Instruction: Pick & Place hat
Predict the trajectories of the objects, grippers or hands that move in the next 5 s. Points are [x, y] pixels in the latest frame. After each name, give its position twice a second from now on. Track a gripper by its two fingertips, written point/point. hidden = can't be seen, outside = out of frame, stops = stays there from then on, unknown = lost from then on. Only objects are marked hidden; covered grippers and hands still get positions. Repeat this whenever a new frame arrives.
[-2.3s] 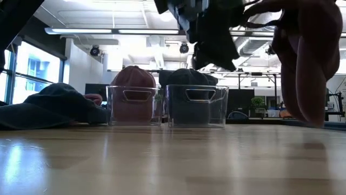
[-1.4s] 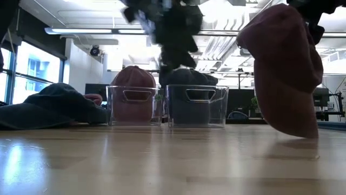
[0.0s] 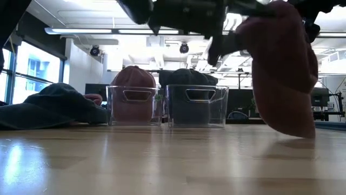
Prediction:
red baseball cap: [282, 68] [276, 50] [249, 38] [214, 34] [216, 28] [221, 23] [240, 6] hidden hidden hidden hidden
robot's left gripper: [263, 41]/[273, 14] outside outside outside outside outside outside outside outside outside outside
robot's right gripper: [281, 11]/[280, 11] [288, 5]/[287, 6] outside [286, 41]/[278, 59] [259, 25]/[255, 40] [252, 16]/[249, 25] outside outside outside outside outside

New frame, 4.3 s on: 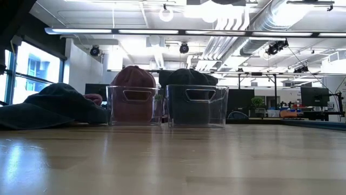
robot's right gripper: outside outside outside outside outside/[264, 7] outside outside outside outside outside outside

